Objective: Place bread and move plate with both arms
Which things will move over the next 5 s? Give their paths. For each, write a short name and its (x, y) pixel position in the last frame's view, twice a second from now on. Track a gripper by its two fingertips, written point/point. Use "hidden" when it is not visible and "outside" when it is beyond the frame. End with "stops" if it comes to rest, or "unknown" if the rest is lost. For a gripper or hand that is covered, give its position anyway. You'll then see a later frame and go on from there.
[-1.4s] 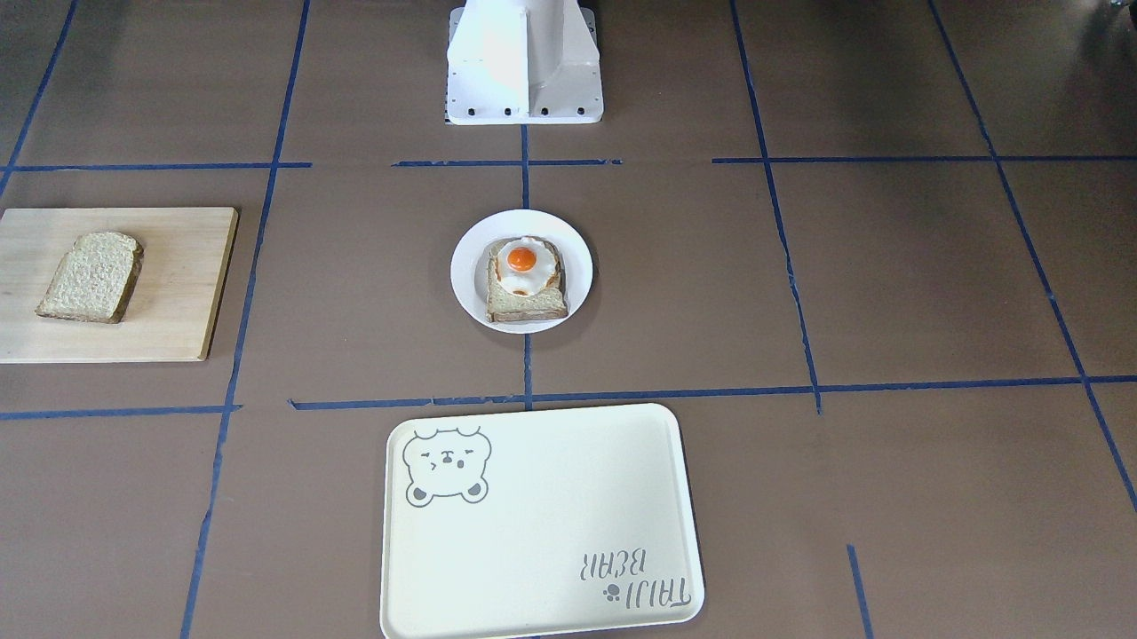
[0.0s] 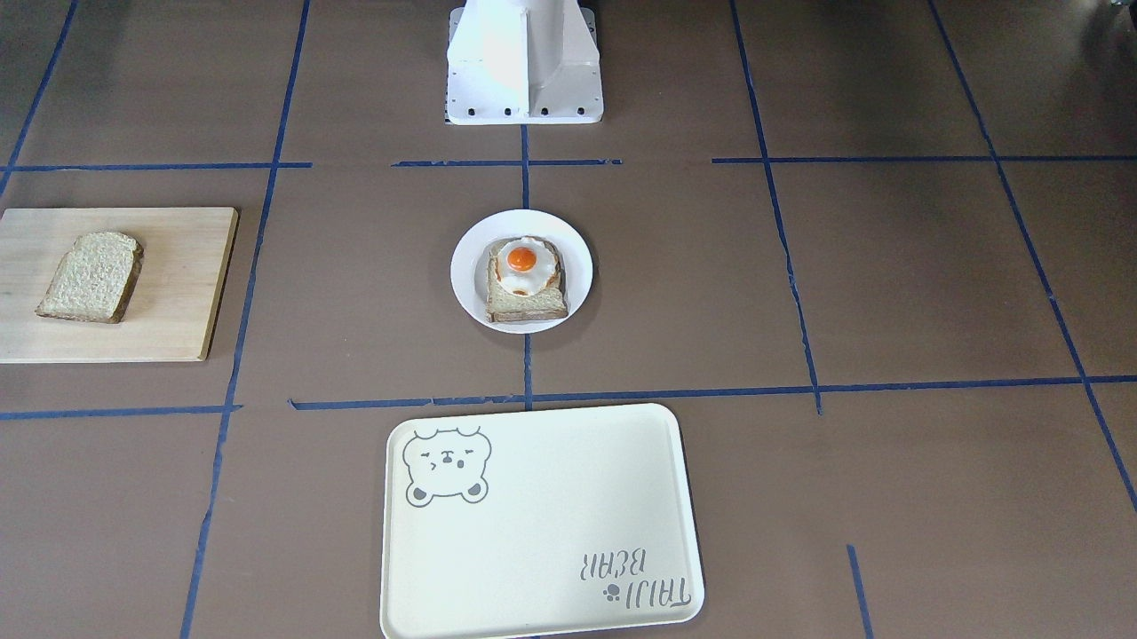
robot's right gripper: outside outside outside (30, 257)/outside (57, 257)/(2, 257) (71, 275)/(18, 275) (79, 276)/(31, 276) (79, 276)/(39, 277) (70, 278)/(54, 279) (65, 277)/(62, 277) (72, 265)/(69, 266)

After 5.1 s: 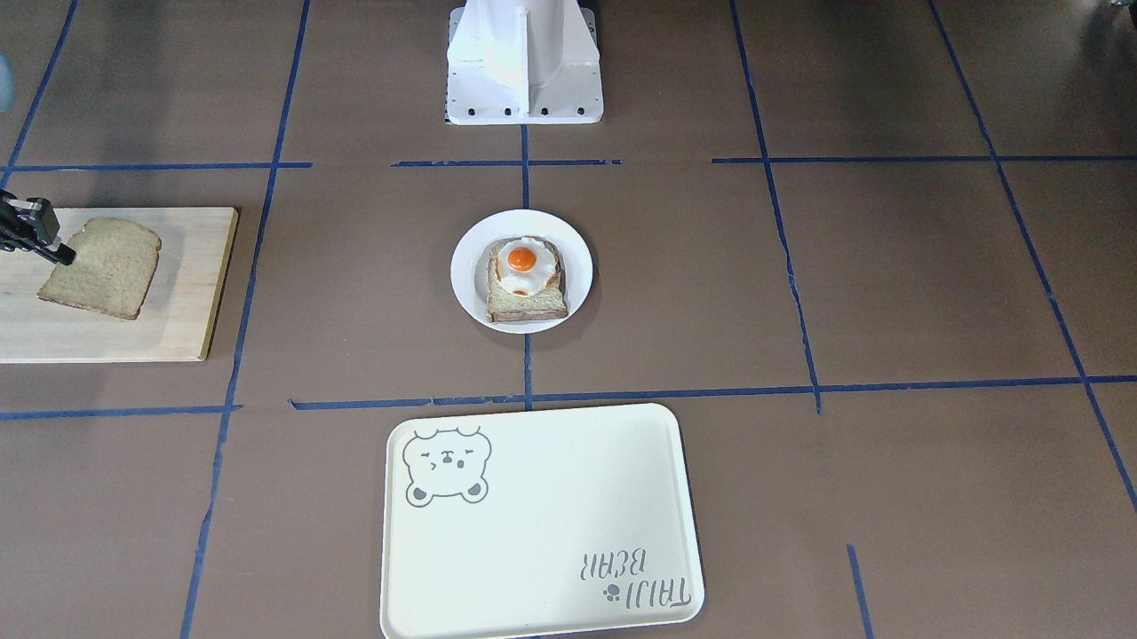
plain bread slice: (103, 268) (247, 265) (390, 262) (512, 260) (515, 262) stops
robot's left gripper: outside outside outside outside outside outside outside outside (1120, 296)/(1056, 287) (945, 305)/(889, 296) (803, 305)/(751, 297)
robot's right gripper: (71, 259)/(68, 260) (98, 272)/(96, 273) (306, 275)/(305, 276) (491, 252)/(489, 253) (507, 257)/(505, 258) (492, 261)/(490, 262) (491, 266)/(482, 269) (496, 266)/(447, 279) (447, 269)/(384, 274) (348, 284)/(272, 288) (227, 280)/(138, 293)

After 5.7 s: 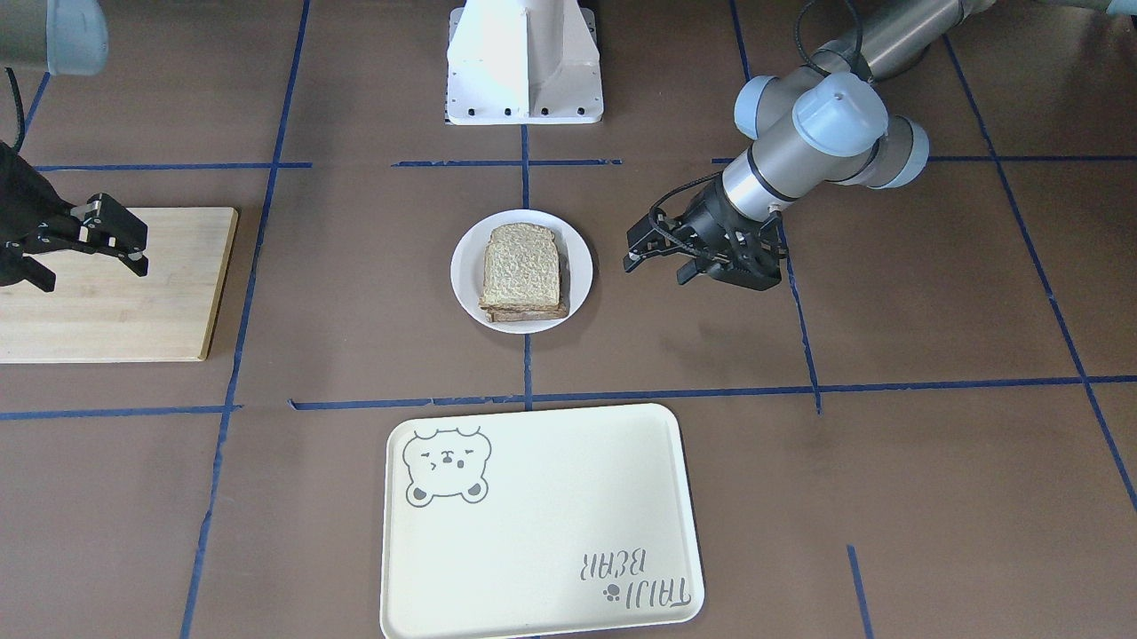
plain bread slice: (521, 268) (521, 268) (521, 268) (521, 268) (521, 268) (521, 268) (520, 268) (512, 269) (498, 271) (480, 274) (463, 277)
round white plate: (522, 272) (522, 272) (522, 272) (522, 272) (522, 272) (522, 272) (522, 272) (513, 273) (501, 274) (488, 274) (474, 275)
bread slice with fried egg: (526, 280) (526, 280) (526, 280) (526, 280) (526, 280) (526, 280) (526, 280) (517, 282) (505, 283) (491, 283) (477, 284)
robot's left gripper: (677, 279)/(626, 267) (625, 265)/(592, 259) (604, 277)/(578, 273) (599, 275)/(574, 271) (597, 276)/(572, 272) (590, 278)/(566, 274) (587, 279)/(566, 275) (580, 278)/(567, 276) (571, 274)/(561, 273) (551, 268)/(543, 267) (534, 261)/(530, 261)

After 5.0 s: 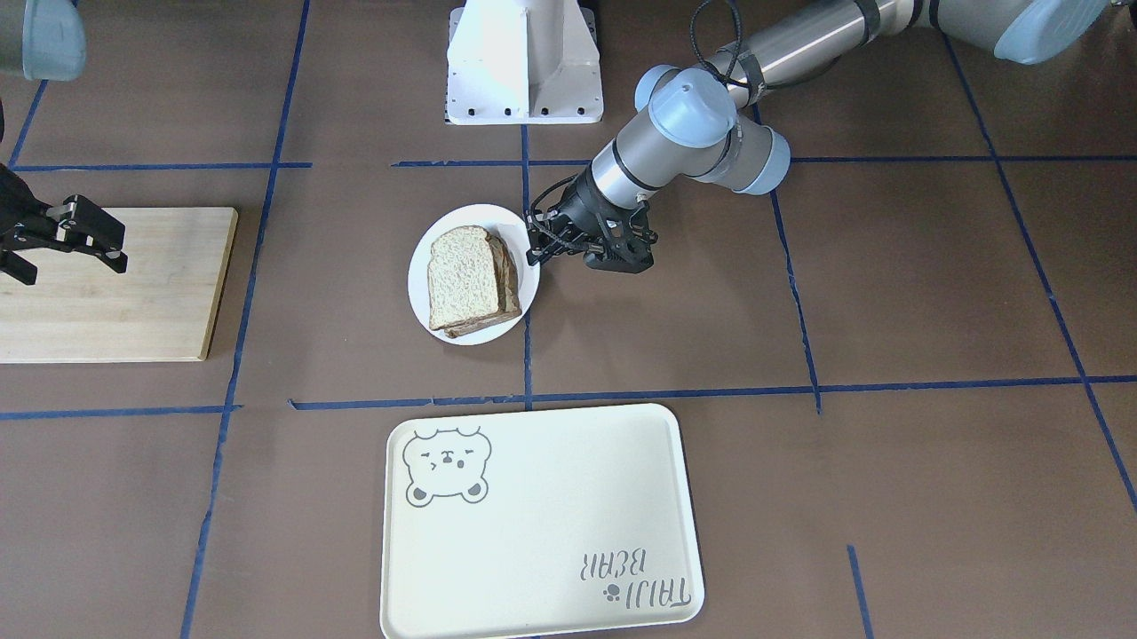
plain bread slice: (464, 277) (452, 272) (441, 268) (450, 304) (459, 340) (479, 390) (502, 444) (526, 499) (533, 524) stops
round white plate: (474, 275) (466, 269) (458, 263) (461, 297) (463, 332) (481, 378) (504, 429) (527, 481) (537, 503) stops
bread slice with fried egg: (478, 284) (469, 279) (460, 274) (466, 309) (473, 344) (492, 391) (515, 443) (538, 495) (546, 518) stops
robot's left gripper: (535, 262)/(530, 261) (522, 254)/(519, 254) (514, 247)/(512, 246) (515, 256)/(513, 255) (524, 292)/(522, 291) (567, 352)/(566, 352) (585, 398)/(584, 398) (583, 439)/(583, 439) (578, 447)/(577, 448) (582, 446)/(576, 450) (601, 445)/(586, 455)
robot's right gripper: (122, 266)/(39, 277) (119, 265)/(36, 276) (116, 265)/(33, 276) (109, 266)/(25, 276) (102, 265)/(17, 276) stops

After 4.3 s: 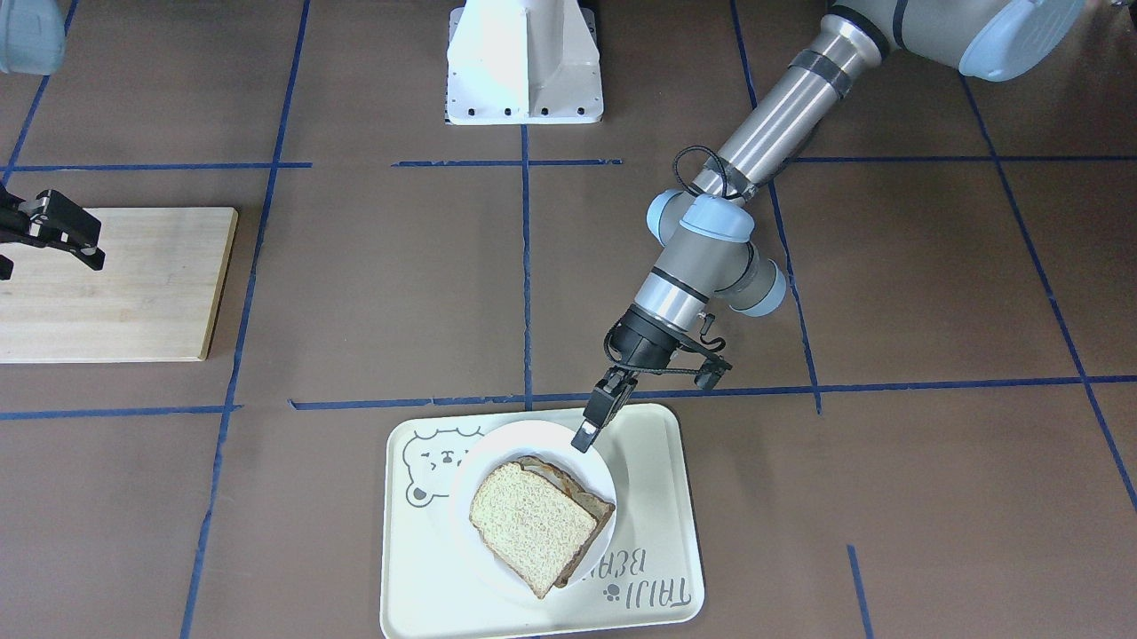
robot's left gripper: (579, 448)/(577, 449) (589, 445)/(578, 452) (628, 438)/(609, 452) (688, 415)/(653, 428) (836, 409)/(784, 415) (1023, 386)/(958, 390) outside/(1108, 341) outside outside outside outside
robot's right gripper: (99, 262)/(15, 272) (98, 263)/(14, 272) (98, 264)/(14, 273) (98, 263)/(14, 272) (90, 260)/(6, 269) (41, 262)/outside outside outside outside stops

